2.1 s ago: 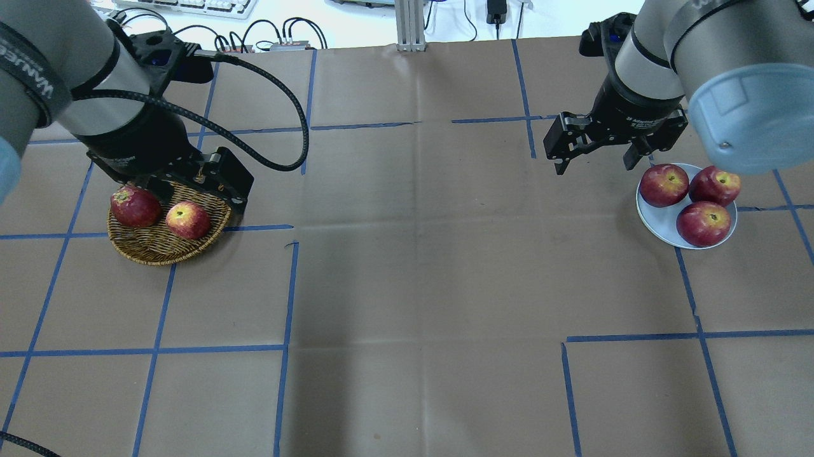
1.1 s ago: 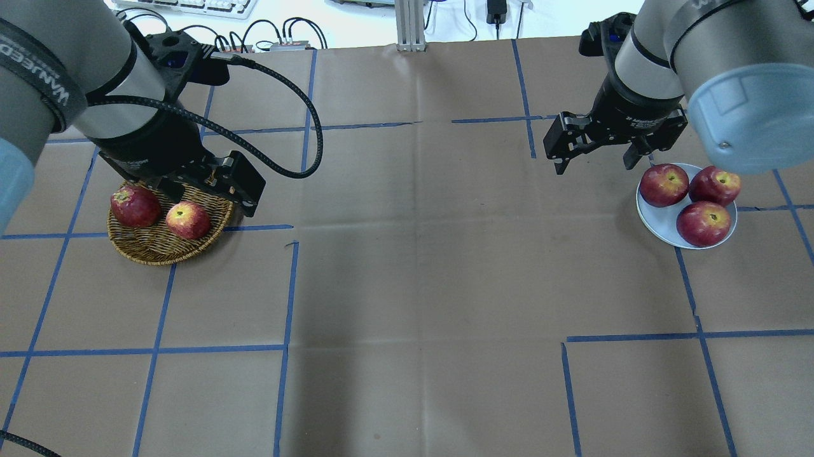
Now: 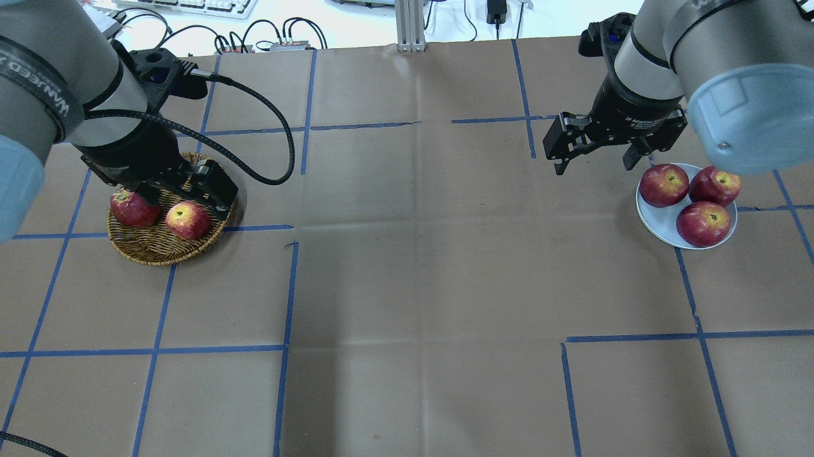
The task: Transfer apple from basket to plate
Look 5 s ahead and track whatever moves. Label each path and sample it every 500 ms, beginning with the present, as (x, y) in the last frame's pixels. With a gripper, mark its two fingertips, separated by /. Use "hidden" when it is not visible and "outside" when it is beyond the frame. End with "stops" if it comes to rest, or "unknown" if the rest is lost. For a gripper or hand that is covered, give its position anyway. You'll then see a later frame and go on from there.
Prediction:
red-yellow apple: (188, 220) (188, 220) (189, 220) (190, 220) (191, 220) (229, 203) (291, 193) (386, 211) (416, 217) stops
robot's left gripper: (160, 201)/(223, 214) (157, 205)/(203, 222) (168, 211)/(206, 228) (166, 216)/(201, 232) (176, 220)/(202, 231) (182, 196)/(203, 203) (280, 196)/(306, 198) (386, 215)/(410, 217) (405, 218)/(428, 220) (397, 217)/(436, 221) (357, 189)/(405, 197)

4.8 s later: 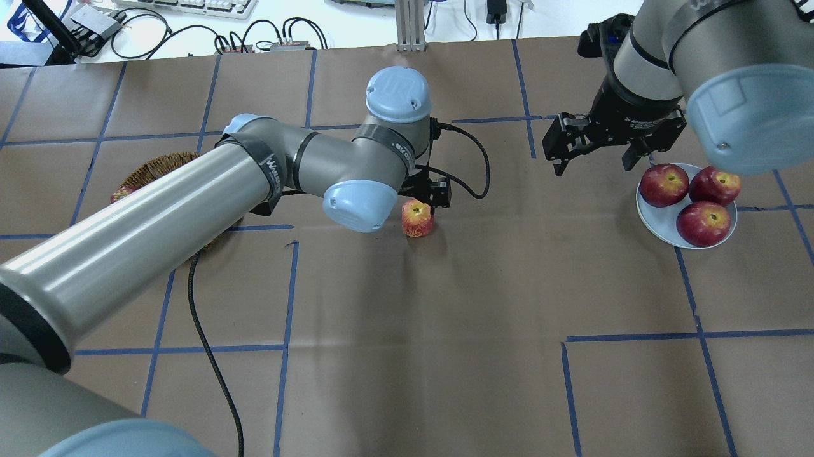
red-yellow apple: (417, 218) (417, 218) (417, 218) (417, 218) (417, 218) (417, 219) (416, 220) (421, 218) (470, 192) (519, 167) (597, 154)
robot's left gripper: (382, 202)/(427, 209) (268, 175)/(325, 186) (197, 211)/(262, 222) stops
robot's right gripper: (560, 168)/(623, 165) (559, 168)/(622, 164) (536, 160)/(599, 157) (454, 167)/(511, 166) (408, 180)/(457, 181) (394, 197)/(438, 198) (397, 215)/(441, 216) (404, 217)/(438, 217) (405, 197)/(435, 198) (445, 168)/(477, 170) (580, 151)/(615, 150)

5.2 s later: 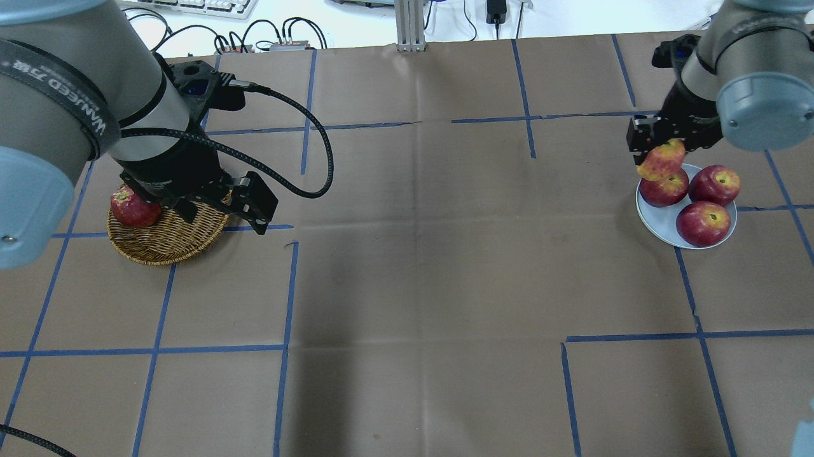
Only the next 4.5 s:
red-yellow apple: (661, 159) (712, 167) (712, 173) (711, 176) (710, 185) stops
robot's right gripper: (640, 158)/(675, 157) (692, 166)/(725, 163) (692, 173)/(724, 169) (690, 177)/(723, 173) (688, 172)/(737, 166) (688, 144)/(742, 137) (628, 145)/(689, 137) (581, 164)/(644, 155) (576, 165)/(640, 156) (573, 163)/(637, 155)

